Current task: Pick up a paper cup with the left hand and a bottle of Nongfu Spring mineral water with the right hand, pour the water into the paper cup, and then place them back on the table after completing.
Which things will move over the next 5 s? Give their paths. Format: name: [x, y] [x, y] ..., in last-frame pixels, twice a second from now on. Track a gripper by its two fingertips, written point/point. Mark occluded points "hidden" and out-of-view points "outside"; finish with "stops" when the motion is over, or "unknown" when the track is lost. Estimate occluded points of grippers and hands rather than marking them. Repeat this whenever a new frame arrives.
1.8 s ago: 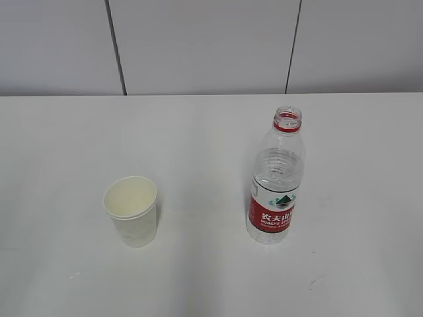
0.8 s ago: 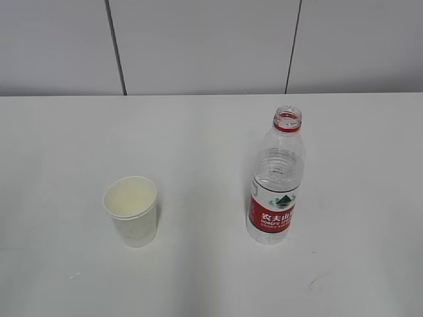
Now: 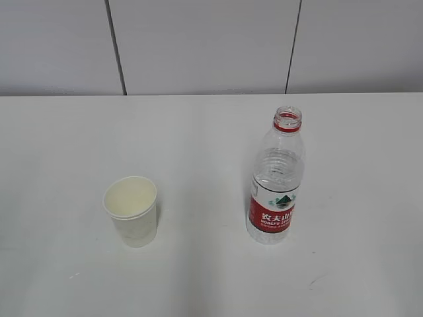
robot's left gripper: outside outside outside outside outside outside outside outside outside/[10, 117] outside/[27, 133] outside/[36, 146]
robot's right gripper: outside outside outside outside outside outside outside outside outside outside [364, 174]/[403, 155]

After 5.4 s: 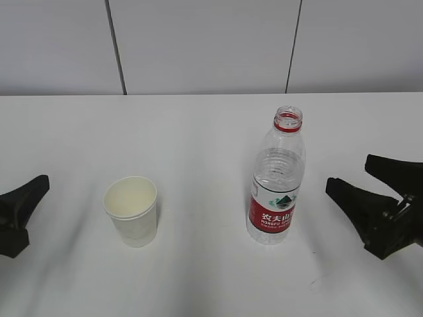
white paper cup: [132, 211] [132, 211] [132, 211] [132, 211] [132, 211] [132, 211] [132, 208] [131, 201] [131, 197] stops
robot's left gripper: [1, 165]/[38, 176] [44, 201]/[75, 217] [64, 245]/[90, 262] [92, 229]/[115, 247] [118, 217]/[141, 234] [127, 212]/[148, 229] [129, 214]/[146, 228] [128, 201]/[146, 215] stops
robot's right gripper: [332, 184]/[365, 164] [319, 209]/[348, 187] [315, 218]/[343, 195] [315, 219]/[343, 195] [315, 218]/[343, 194] [315, 218]/[343, 194] [315, 219]/[342, 194] [301, 230]/[325, 203] [282, 224]/[305, 194] [271, 220]/[289, 187] [266, 215]/[283, 182]

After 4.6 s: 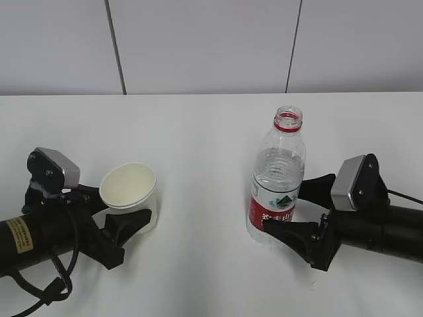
white paper cup: [131, 197] [131, 197] [130, 196] [130, 188] [135, 179] [151, 173] [170, 169] [186, 174] [199, 175] [206, 170] [213, 165]
clear water bottle with red label: [276, 180] [276, 180] [276, 180] [277, 177] [278, 171] [273, 153] [267, 131] [261, 120] [256, 111] [250, 105] [245, 99]
robot's left gripper: [128, 201]/[146, 215] [128, 201]/[146, 215] [128, 201]/[146, 215] [127, 188]/[145, 203] [131, 186]/[148, 199] [157, 163]/[172, 178] [169, 171]/[182, 185] [185, 178]/[195, 195] [192, 175]/[205, 190] [209, 175]/[221, 191] [208, 166]/[221, 181]
robot's right gripper: [268, 223]/[286, 190] [264, 214]/[280, 181] [264, 210]/[276, 183] [264, 208]/[276, 183] [268, 199]/[279, 179] [263, 171]/[273, 151] [259, 154]/[269, 133] [258, 138]/[264, 116] [258, 124]/[259, 99] [255, 111]/[253, 86] [251, 110]/[247, 86]

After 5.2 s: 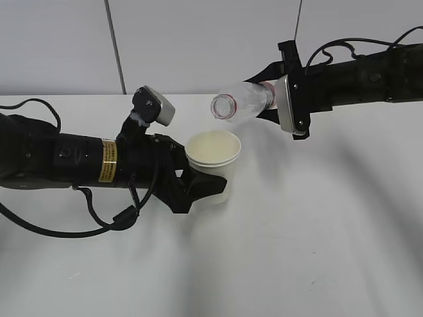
white paper cup: [212, 166] [216, 173] [217, 173] [217, 171] [217, 171] [217, 173] [217, 174] [217, 175] [216, 176] [216, 175] [215, 169]
clear water bottle with red label: [245, 100] [246, 99] [247, 98] [244, 91] [244, 85] [244, 81] [244, 78] [243, 75] [243, 75] [244, 74] [245, 67]
robot's left gripper: [207, 167]/[220, 183] [210, 174]/[222, 190] [212, 174]/[224, 190] [212, 172]/[224, 187] [212, 172]/[224, 187] [212, 174]/[224, 190] [212, 176]/[224, 192] [212, 176]/[224, 192] [212, 176]/[223, 192] [212, 176]/[223, 193] [212, 171]/[224, 187]
robot's right gripper: [251, 110]/[247, 86] [253, 104]/[248, 81] [253, 98]/[247, 75] [248, 92]/[242, 69] [249, 84]/[244, 61] [249, 79]/[245, 56] [249, 74]/[245, 51] stops

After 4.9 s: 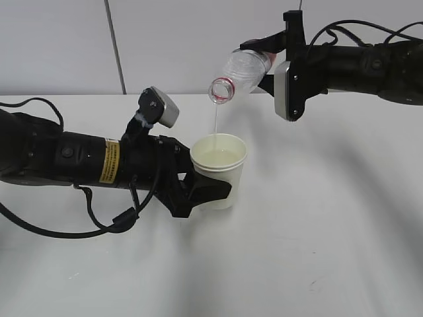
white paper cup: [217, 170] [206, 163] [200, 156] [195, 157] [191, 160] [190, 167] stops
clear water bottle with red label: [245, 71] [245, 55] [249, 51] [248, 74] [247, 92] [246, 100] stops
robot's left gripper: [213, 171]/[225, 187] [201, 163]/[213, 179] [194, 154]/[207, 171] [187, 150]/[199, 164] [190, 160]/[201, 175] [188, 171]/[199, 184] [185, 172]/[199, 187] [173, 174]/[186, 191] [147, 170]/[159, 188] [99, 159]/[117, 171] [73, 150]/[94, 157]
robot's right gripper: [248, 74]/[246, 48] [244, 74]/[250, 49] [241, 75]/[253, 58] [240, 92]/[252, 81] [239, 114]/[251, 103] [238, 122]/[249, 110] [235, 125]/[250, 108] [239, 134]/[253, 115] [283, 127]/[298, 112] [307, 124]/[326, 110] [337, 103]/[361, 95]

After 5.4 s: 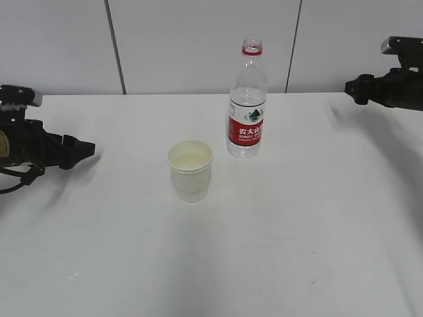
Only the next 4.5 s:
robot's left gripper: [68, 143]/[90, 147] [64, 134]/[87, 138] [33, 116]/[59, 122] [2, 106]/[30, 110] outside/[3, 170] outside outside outside stops
robot's right gripper: [351, 90]/[378, 89] [360, 86]/[386, 93] [367, 69]/[395, 74] [351, 66]/[375, 75] [347, 66]/[371, 76] [340, 63]/[362, 72] [338, 64]/[359, 72] [336, 65]/[357, 72] stops

